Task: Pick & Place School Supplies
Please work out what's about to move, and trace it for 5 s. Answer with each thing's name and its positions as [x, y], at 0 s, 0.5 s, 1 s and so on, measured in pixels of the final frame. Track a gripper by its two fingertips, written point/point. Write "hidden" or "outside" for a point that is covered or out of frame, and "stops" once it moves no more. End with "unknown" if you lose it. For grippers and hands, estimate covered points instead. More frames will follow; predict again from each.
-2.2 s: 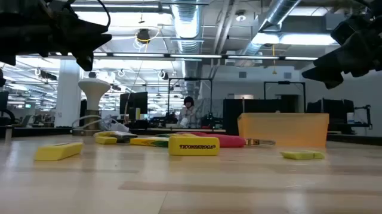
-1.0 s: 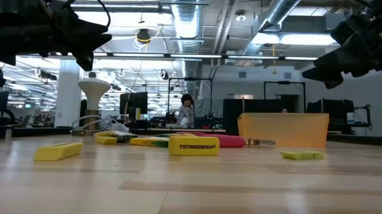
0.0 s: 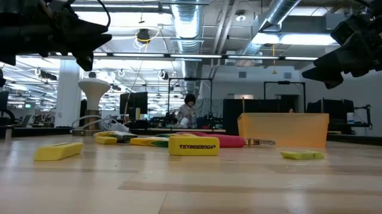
robot's left gripper: [112, 38]/[109, 31] [112, 38]/[109, 31] [112, 32]/[109, 26] outside outside outside outside [133, 31]/[131, 22] [161, 60]/[158, 48] [123, 114]/[112, 106] [110, 120]/[94, 122]
robot's right gripper: [312, 67]/[302, 77] [312, 67]/[302, 77] [312, 67]/[302, 77] [312, 67]/[302, 77] [311, 65]/[301, 75] outside/[301, 13] outside outside/[303, 8] outside outside outside

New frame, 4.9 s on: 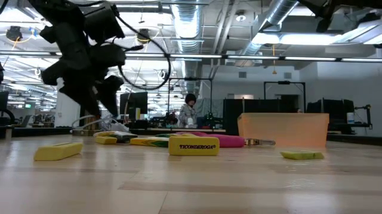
yellow and green crayon box: [116, 137] [116, 137] [120, 136] [128, 134] [134, 134] [137, 135] [137, 135] [137, 136] [137, 136] [141, 134] [150, 116]
robot's left gripper: [116, 117]/[100, 117] [113, 120]/[100, 123] [118, 136]/[102, 141] [127, 138]/[111, 143] [138, 128]/[122, 134] [150, 118]/[135, 124] [145, 115]/[156, 105] [129, 132]/[145, 123] [135, 147]/[153, 140] [138, 149]/[144, 147] [153, 117]/[156, 116]

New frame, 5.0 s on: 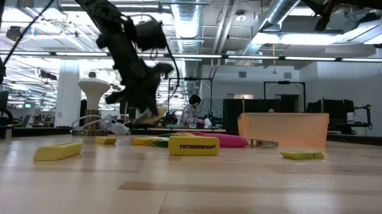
yellow and green crayon box: [150, 116] [193, 74] [239, 68] [263, 84] hidden hidden hidden hidden hidden hidden hidden
yellow and green crayon box: [177, 137] [177, 137] [177, 137] [177, 137] [177, 137] [177, 137] [177, 137] [177, 137] [177, 137] [178, 137] [194, 121]
robot's left gripper: [153, 117]/[156, 116] [194, 69]/[196, 67] [245, 68]/[247, 65] [266, 87]/[267, 84] [265, 86]/[272, 72] [244, 62]/[247, 51] [211, 86]/[207, 82] [191, 118]/[182, 116] [186, 130]/[176, 131] [178, 142]/[169, 144] [183, 139]/[183, 139]

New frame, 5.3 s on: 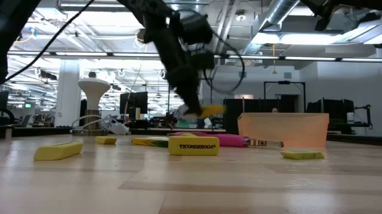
yellow and green crayon box: [203, 112] [226, 67] [264, 79] [276, 82] hidden hidden hidden hidden hidden hidden hidden
yellow and green crayon box: [162, 142] [162, 142] [162, 142] [162, 142] [162, 142] [162, 142] [162, 142] [162, 142] [165, 134] [172, 114] [188, 94]
robot's left gripper: [200, 112]/[200, 112] [224, 70]/[225, 69] [262, 86]/[263, 86] [270, 81]/[275, 77] [256, 68]/[260, 64] [209, 96]/[206, 91] [176, 132]/[165, 126] [169, 146]/[155, 144] [165, 157]/[155, 158] [170, 136]/[168, 136] [194, 96]/[194, 95]

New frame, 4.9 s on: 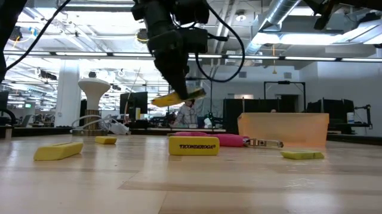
yellow and green crayon box: [178, 97] [224, 84] [248, 87] [259, 91] [269, 89] [277, 99] hidden hidden hidden hidden hidden
robot's left gripper: [187, 100]/[186, 98] [233, 78]/[234, 77] [254, 88]/[256, 87] [261, 83]/[264, 81] [272, 80]/[275, 78] [273, 89]/[280, 83] [269, 58]/[275, 50] [219, 49]/[221, 43] [182, 95]/[178, 94] [187, 108]/[180, 110] [187, 128]/[180, 131]

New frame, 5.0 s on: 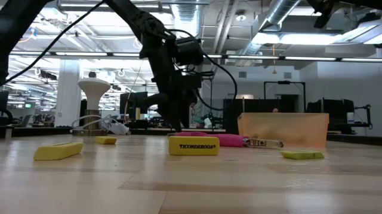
pink-handled hole punch: [188, 135] [188, 135] [186, 133] [176, 118] [126, 91] [67, 62] hidden hidden hidden hidden hidden
robot's left gripper: [187, 128]/[180, 131] [189, 125]/[183, 128] [186, 140]/[180, 143] [183, 126]/[183, 126] [170, 76]/[172, 75] [101, 63]/[102, 61] outside outside stops
robot's right gripper: outside outside outside outside outside outside outside outside outside/[276, 0] stops

